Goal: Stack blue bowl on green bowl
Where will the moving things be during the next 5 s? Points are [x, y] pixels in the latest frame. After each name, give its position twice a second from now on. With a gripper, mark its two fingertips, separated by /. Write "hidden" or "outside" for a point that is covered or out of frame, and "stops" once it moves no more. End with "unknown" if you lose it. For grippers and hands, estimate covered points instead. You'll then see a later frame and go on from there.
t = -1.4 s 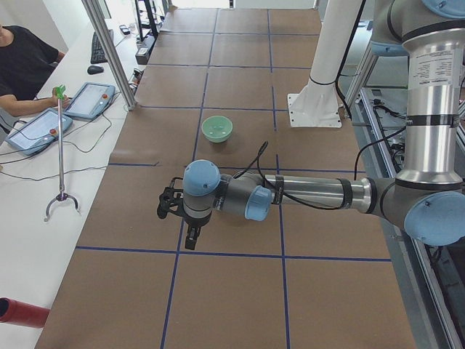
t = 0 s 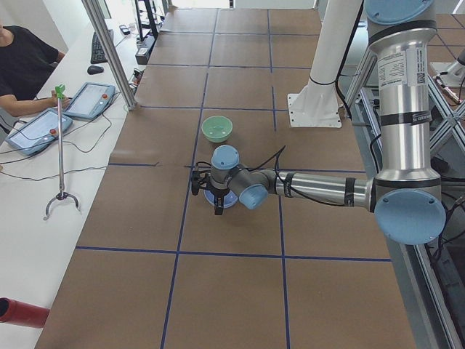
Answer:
blue bowl: [222, 191] [222, 191] [222, 190] [220, 179] [208, 158] [208, 135] [213, 109] [215, 110] [217, 113] [218, 116] [218, 120]
robot's left gripper: [217, 212]/[217, 192] [222, 215]/[223, 195] [224, 210]/[224, 202] [224, 200]/[224, 199] [210, 181]/[210, 180] [199, 149]/[200, 148] [212, 124]/[212, 124] [218, 123]/[218, 122] [220, 129]/[220, 128] stops

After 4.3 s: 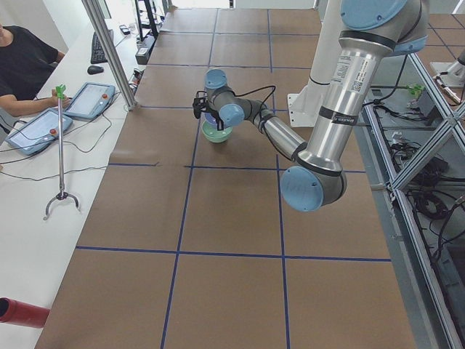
blue bowl: [219, 115] [218, 119] [217, 123] stops
robot's left gripper: [221, 129]/[221, 129] [221, 129]/[221, 128] [219, 129]/[219, 128] [218, 136]/[219, 126] [213, 134]/[214, 117] [193, 136]/[199, 119] [174, 164]/[185, 147] [180, 233]/[193, 210] [202, 269]/[211, 243] [207, 272]/[213, 245] [211, 271]/[217, 244]

